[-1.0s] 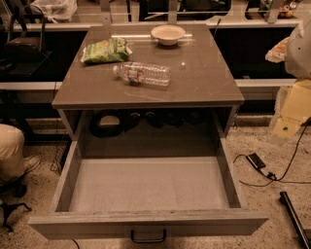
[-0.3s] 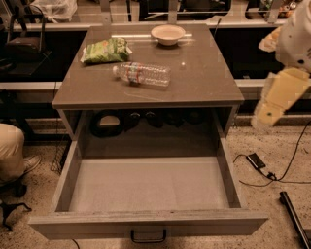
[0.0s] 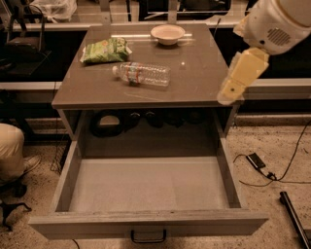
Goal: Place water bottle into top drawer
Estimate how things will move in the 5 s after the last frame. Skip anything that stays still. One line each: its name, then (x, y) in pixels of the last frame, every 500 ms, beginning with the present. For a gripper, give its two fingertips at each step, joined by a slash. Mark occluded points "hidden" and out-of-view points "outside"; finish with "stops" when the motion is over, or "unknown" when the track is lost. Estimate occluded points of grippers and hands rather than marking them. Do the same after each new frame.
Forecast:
clear plastic water bottle: (143, 74) (143, 74) (143, 74) (143, 74) (143, 74) (142, 73) (140, 70) (154, 72) (171, 88) (172, 90) (168, 108)
robot gripper with yellow fingers: (224, 101)/(235, 31) (195, 91)/(209, 28) (177, 88)/(191, 35) (164, 89)/(178, 45) (151, 90)/(164, 56) (146, 87)/(155, 60) (143, 80)/(150, 64) (156, 81)/(163, 66) (171, 98)/(179, 82) (173, 101)/(181, 84) (173, 120)/(180, 100)

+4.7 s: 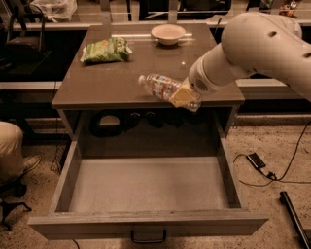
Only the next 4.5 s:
clear plastic water bottle: (171, 92) (167, 116) (166, 130) (164, 137) (149, 146) (133, 157) (125, 162) (126, 163) (130, 164) (134, 167)
robot gripper with yellow fingers: (173, 104)/(181, 87) (173, 128)/(179, 107) (173, 142)/(178, 119) (172, 148)/(176, 126) (156, 158)/(162, 136) (139, 169)/(145, 149) (129, 174)/(137, 155) (130, 173)/(138, 156) (132, 177)/(147, 151) (139, 182)/(164, 143)

